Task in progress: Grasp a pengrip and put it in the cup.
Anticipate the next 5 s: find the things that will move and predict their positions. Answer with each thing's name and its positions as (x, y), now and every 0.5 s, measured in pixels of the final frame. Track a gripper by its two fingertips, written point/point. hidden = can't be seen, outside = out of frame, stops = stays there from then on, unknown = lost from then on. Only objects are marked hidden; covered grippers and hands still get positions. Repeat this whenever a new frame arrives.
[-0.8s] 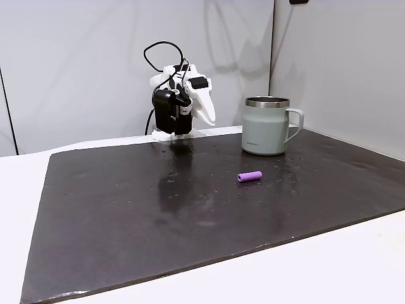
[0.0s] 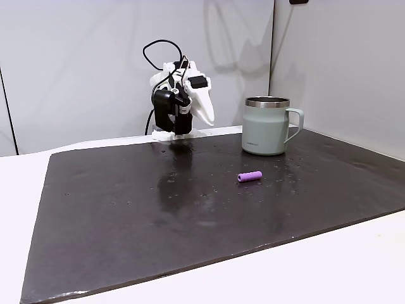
purple pen grip: (250, 177) (250, 177) (250, 177) (250, 177) (250, 177) (248, 175) (243, 147) (239, 92) (240, 64) (266, 76) (271, 78)
white robot gripper: (213, 123)/(209, 125) (223, 97)/(218, 105) (235, 96)/(227, 104) (249, 133)/(237, 132) (255, 165)/(242, 158) (254, 180)/(243, 172) (246, 150)/(242, 145) (242, 95)/(237, 91) (243, 66)/(238, 64) (270, 77)/(263, 76) (284, 74)/(266, 78)

